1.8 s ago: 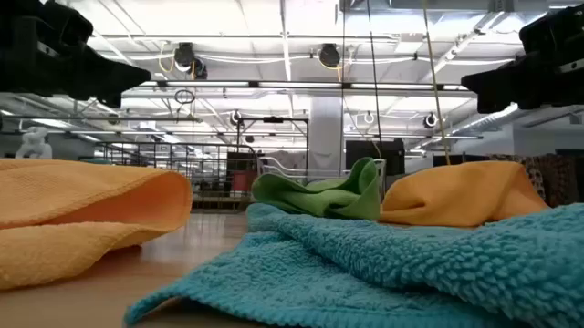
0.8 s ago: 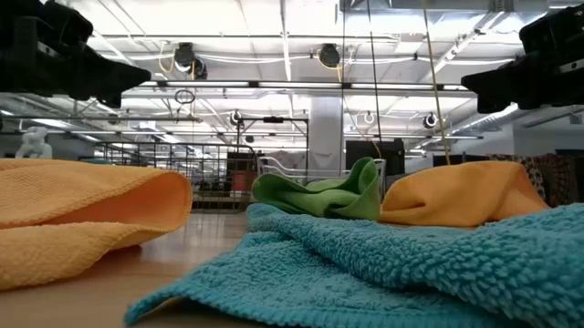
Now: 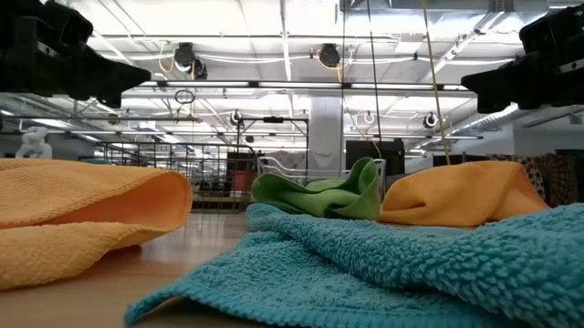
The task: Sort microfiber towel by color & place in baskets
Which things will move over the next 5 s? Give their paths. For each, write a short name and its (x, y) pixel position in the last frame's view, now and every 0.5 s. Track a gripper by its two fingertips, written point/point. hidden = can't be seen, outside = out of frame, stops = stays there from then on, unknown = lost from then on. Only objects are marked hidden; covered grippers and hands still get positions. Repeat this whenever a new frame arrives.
robot's left gripper: (148, 77)/(148, 76) (148, 77)/(148, 76) (148, 77)/(148, 76) (148, 77)/(148, 76) (148, 77)/(147, 76) (146, 57)/(145, 56) (141, 12)/(140, 12) outside outside outside outside
robot's right gripper: (462, 83)/(462, 83) (463, 83)/(463, 83) (463, 83)/(463, 83) (462, 83)/(462, 83) (462, 83)/(462, 83) (462, 82)/(462, 82) (462, 82)/(462, 82) (462, 82)/(462, 82) (462, 81)/(462, 81) (462, 73)/(462, 73) (468, 3)/(468, 3)

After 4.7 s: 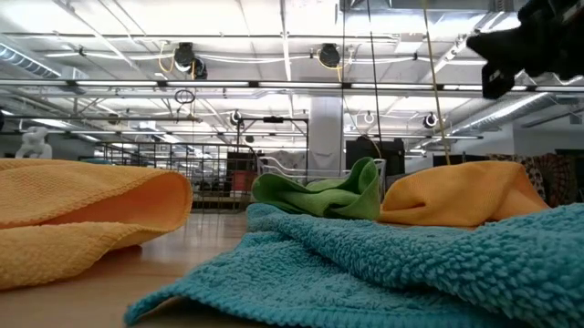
robot's left gripper: outside outside outside outside (199, 40)/(199, 38) (158, 64)/(155, 58) (116, 123)/(109, 121) (107, 148)/(93, 145) (97, 170)/(82, 171) (93, 184)/(81, 184) (93, 184)/(91, 184)
robot's right gripper: (467, 41)/(467, 41) outside (433, 6)/(433, 6) (427, 8)/(427, 8) (410, 32)/(410, 32) (405, 41)/(405, 41) stops

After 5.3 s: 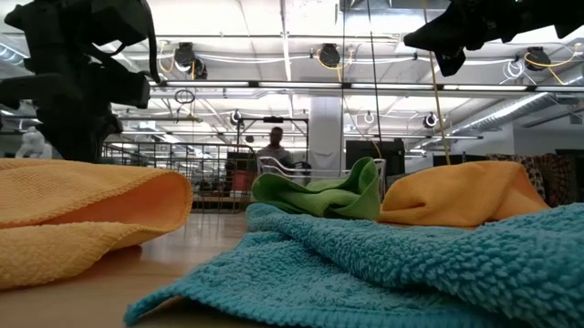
teal microfiber towel: hidden hidden (115, 166) (141, 149) (173, 119) (211, 86) (259, 53) (292, 53) (287, 62) (293, 59) (298, 57)
robot's left gripper: (95, 183)/(94, 183) (96, 183)/(96, 183) (122, 158)/(121, 158) (163, 113)/(162, 113) (191, 73)/(191, 73) (228, 31)/(228, 31) outside outside outside outside outside
robot's right gripper: (404, 41)/(404, 41) (404, 41)/(404, 41) (404, 41)/(404, 41) (398, 46)/(398, 46) (378, 48)/(378, 48) (362, 26)/(362, 26) (342, 10)/(342, 10) (325, 10)/(323, 23) (311, 11)/(312, 36) (311, 10)/(315, 32) (328, 4)/(333, 28)

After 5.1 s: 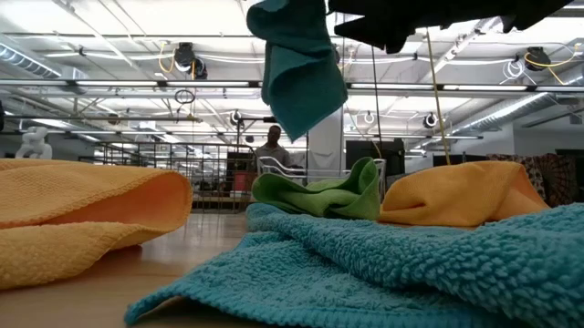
teal microfiber towel: (299, 56) (313, 44) (319, 42) (321, 48) (352, 41) (387, 34) (409, 43) (414, 76) (430, 103) (448, 129) (456, 141)
robot's left gripper: outside outside outside outside (279, 0)/outside (270, 30)/(276, 14) (266, 41)/(270, 27) (259, 55)/(262, 41) (259, 55)/(262, 40) (275, 45)/(276, 24) (283, 54)/(284, 35)
robot's right gripper: (329, 6)/(334, 30) outside/(325, 21) (324, 3)/(324, 10) (323, 9)/(323, 9) (350, 10)/(350, 10) (389, 3)/(389, 3) (407, 1)/(407, 1) (405, 42)/(405, 42) (420, 90)/(420, 90) (437, 107)/(438, 107) (445, 117)/(445, 117)

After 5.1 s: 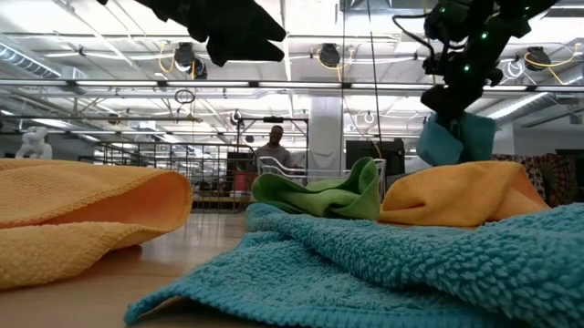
teal microfiber towel: (457, 143) (451, 158) (451, 163) (451, 171) (452, 178) hidden hidden hidden hidden hidden hidden
robot's right gripper: (444, 122)/(444, 122) (438, 140)/(438, 140) (435, 139)/(436, 138) (438, 146)/(438, 145) (437, 168)/(437, 168) (433, 178)/(433, 178) (432, 171)/(438, 165) (446, 158)/(454, 155) (448, 168)/(449, 167) (423, 192)/(423, 192) (437, 169)/(437, 169)

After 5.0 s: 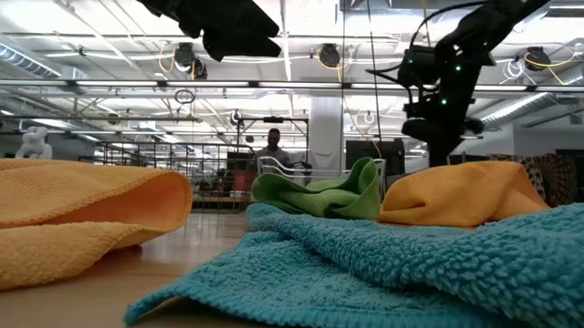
robot's left gripper: (280, 51)/(277, 32) (278, 48)/(273, 28) (277, 47)/(272, 27) (277, 47)/(272, 27) (277, 47)/(272, 27) (277, 47)/(272, 27) (280, 41)/(276, 20) (280, 42)/(276, 19) (281, 40)/(278, 15) (281, 38)/(279, 12) (280, 41)/(277, 17)
robot's right gripper: (434, 169)/(434, 169) (443, 193)/(443, 193) (432, 213)/(432, 213) (438, 187)/(438, 187) (446, 202)/(446, 202) (442, 204)/(442, 204) (421, 192)/(421, 192) (419, 201)/(419, 201) (422, 194)/(422, 194) (417, 193)/(417, 193) (469, 160)/(469, 160)

